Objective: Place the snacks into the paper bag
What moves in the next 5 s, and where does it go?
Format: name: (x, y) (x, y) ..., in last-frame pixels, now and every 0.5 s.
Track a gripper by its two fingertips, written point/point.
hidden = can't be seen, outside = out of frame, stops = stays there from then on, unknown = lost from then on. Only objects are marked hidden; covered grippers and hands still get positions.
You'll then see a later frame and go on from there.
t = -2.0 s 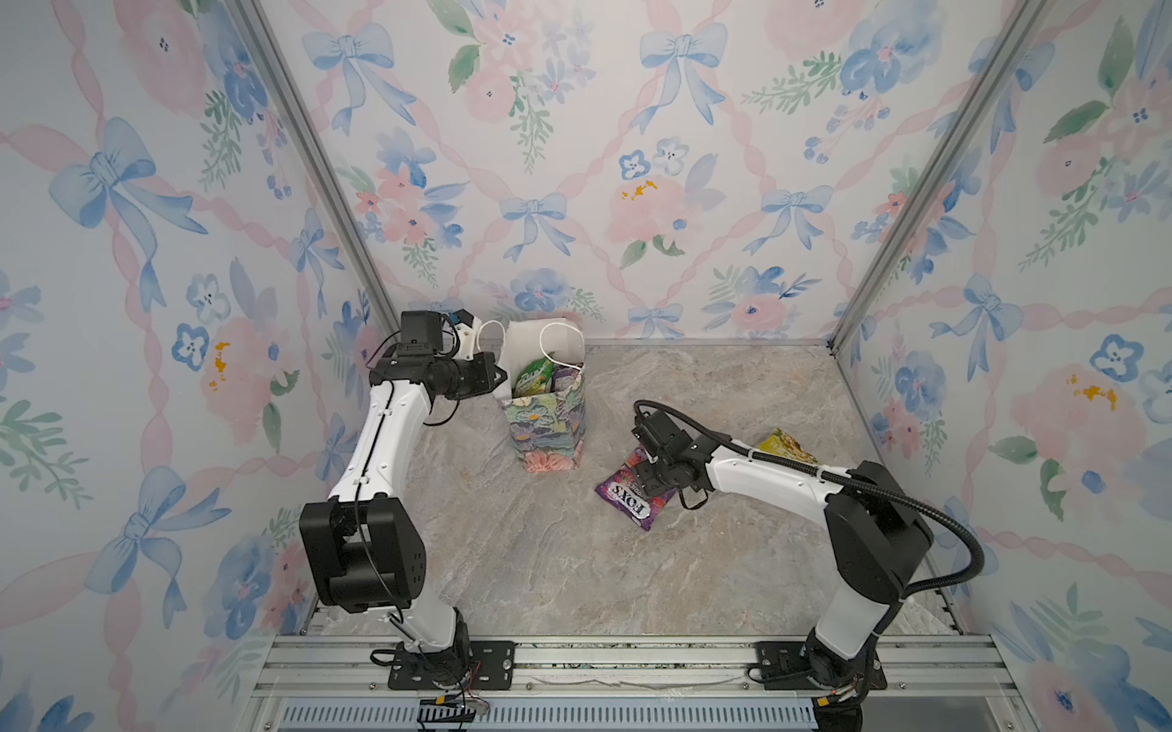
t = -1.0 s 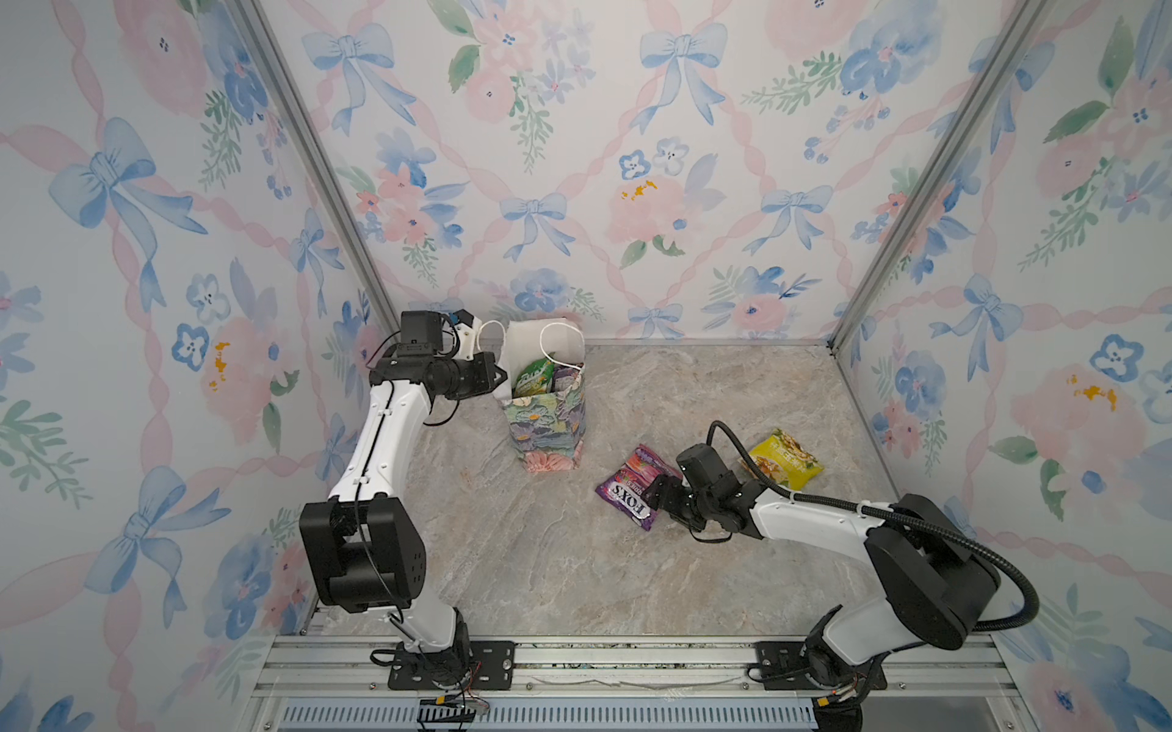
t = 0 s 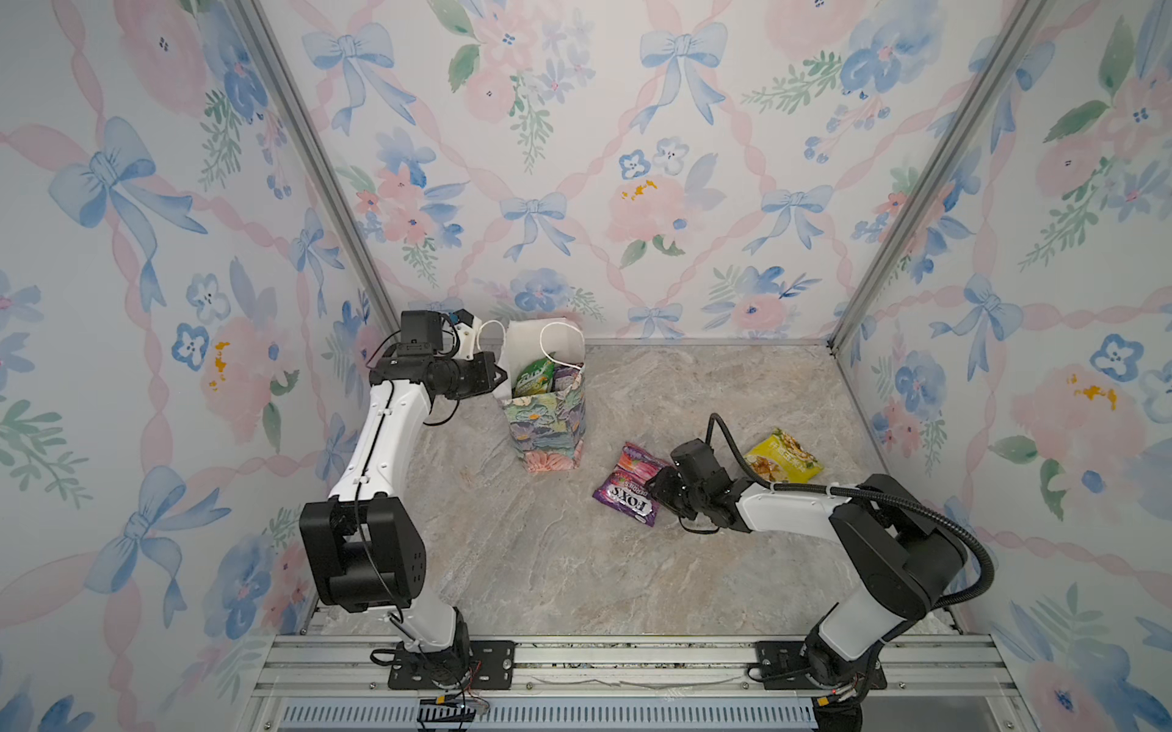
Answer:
purple Fox's candy packet: (632, 483) (637, 484) (641, 476) (621, 441) (583, 411) (545, 382) (531, 369) (533, 367) (535, 366) (536, 378) (537, 384)
right gripper: (652, 479)/(646, 489) (654, 479)/(651, 488) (655, 470)/(653, 477) (632, 436)/(632, 443) (593, 406)/(594, 413) (554, 376)/(555, 383) (539, 364)/(541, 371) (541, 363)/(543, 370) (540, 361)/(544, 371) (537, 343)/(549, 367) (559, 322)/(577, 357)

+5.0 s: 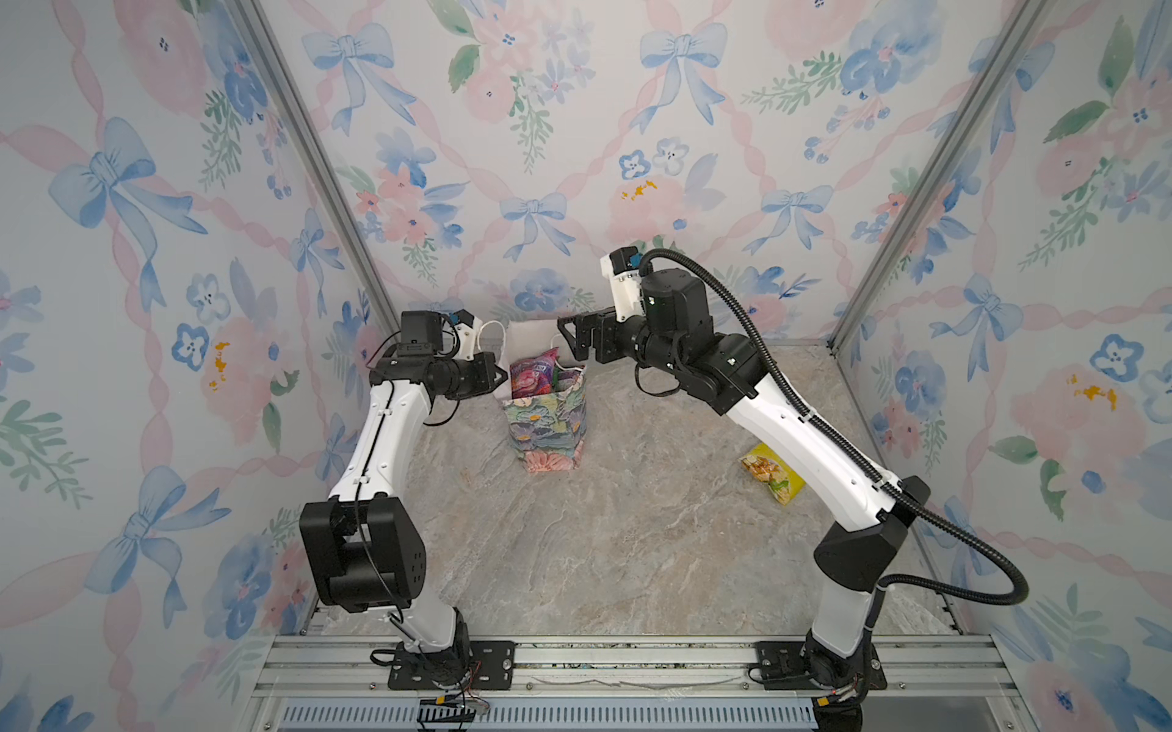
left gripper: (507, 373)/(505, 379) (507, 373)/(505, 379) (513, 373)/(511, 379) (527, 375)/(526, 381) stops
right gripper: (559, 322)/(577, 357) (573, 333)/(590, 362) (577, 342)/(593, 371) (582, 342)/(599, 373) (580, 349)/(596, 377) (578, 351)/(594, 379) (578, 348)/(596, 376) (580, 346)/(598, 375) (576, 354)/(594, 381) (581, 348)/(598, 376) (588, 339)/(604, 368)

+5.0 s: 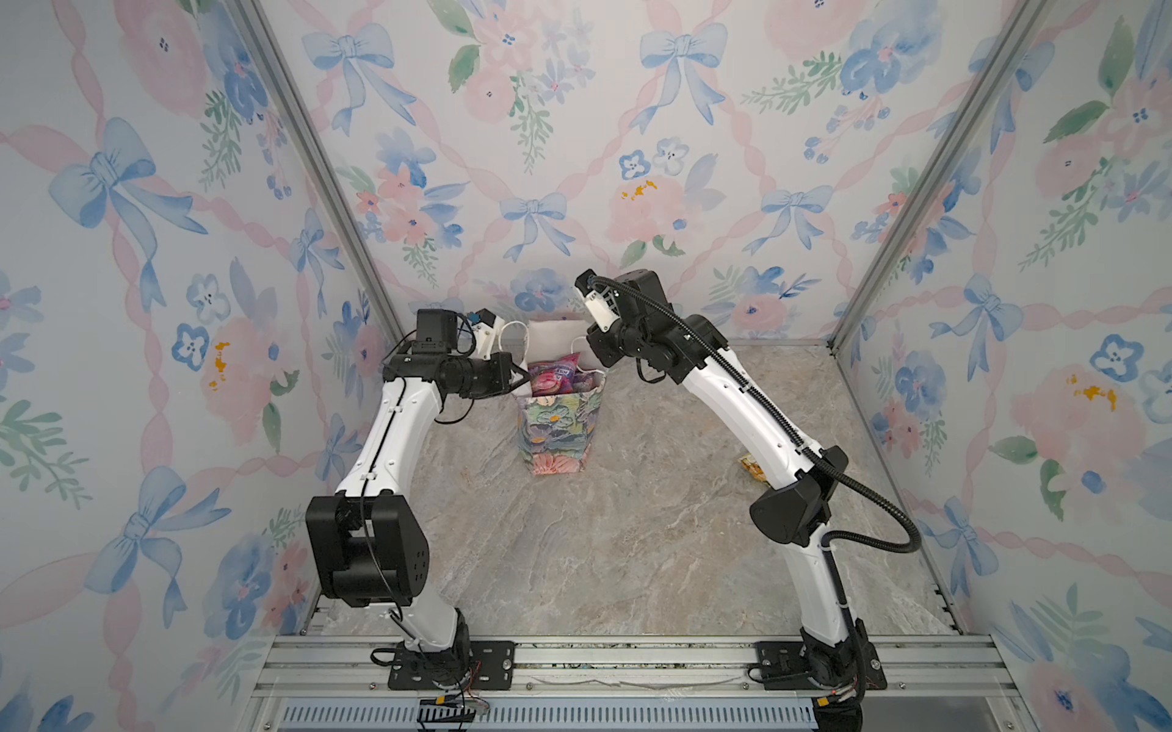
right gripper: (588, 339)/(604, 368) (590, 342)/(606, 371) (586, 344)/(603, 371) (588, 346)/(605, 375) (595, 353)/(617, 384) (601, 350)/(626, 379) (663, 370)/(674, 401) (784, 441)/(771, 468) (796, 447)/(779, 470) (797, 454)/(783, 472) (793, 459)/(785, 470)

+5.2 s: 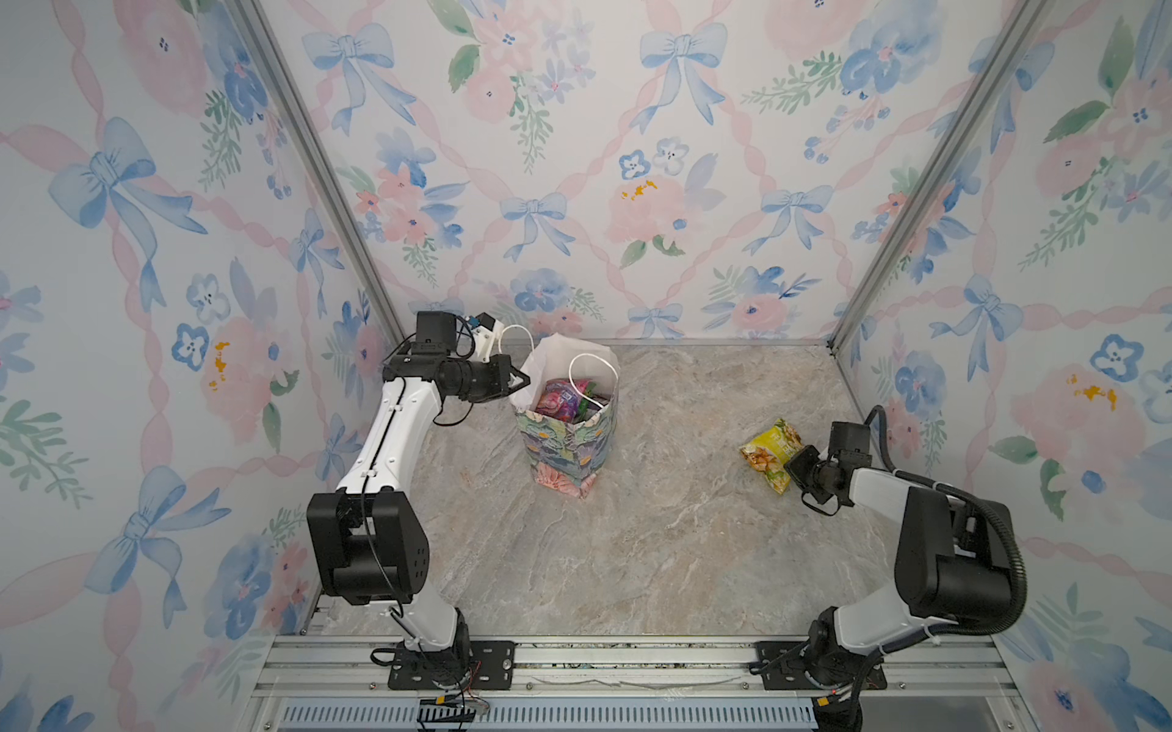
yellow snack packet: (775, 456) (753, 448) (713, 402) (675, 331) (624, 300) (580, 310) (575, 328) (579, 334) (572, 338) (565, 348) (568, 370)
right gripper: (791, 461)/(786, 468) (772, 451)/(767, 459) (732, 410)/(729, 419) (699, 337)/(699, 346) (643, 313)/(644, 322) (603, 320)/(603, 330) (599, 331)/(600, 340) (604, 334)/(605, 343) (597, 336)/(599, 345) (589, 343)/(590, 351) (589, 359)/(594, 371)

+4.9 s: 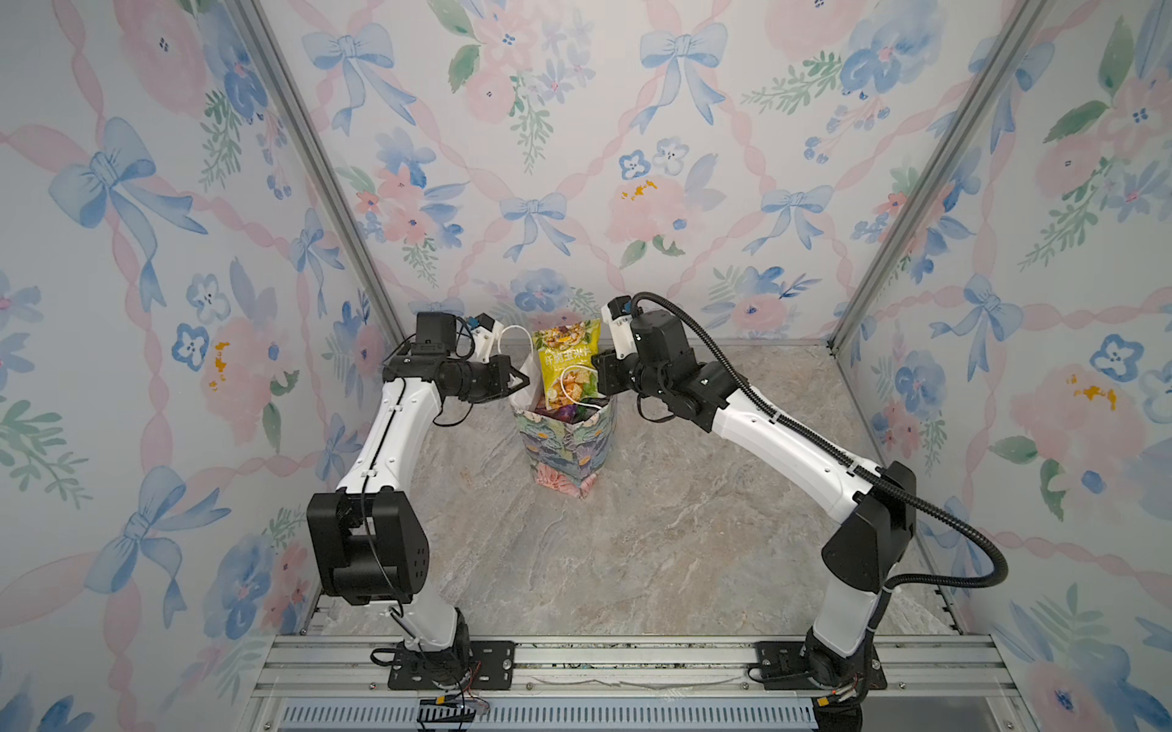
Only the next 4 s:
yellow snack packet: (569, 366) (564, 384) (562, 393) stops
left gripper: (529, 377)/(527, 382) (529, 377)/(527, 382) (529, 377)/(527, 382) (540, 372)/(521, 384) (542, 368)/(516, 384) (515, 368)/(496, 390) (471, 434)/(447, 465) (469, 451)/(450, 483) (474, 452)/(455, 481)
right gripper: (592, 359)/(593, 366) (579, 362)/(595, 393) (606, 324)/(621, 362) (641, 334)/(653, 374) (678, 337)/(689, 379) (701, 360)/(708, 401) (744, 432)/(742, 468) (748, 445)/(746, 477) (752, 452)/(747, 485)

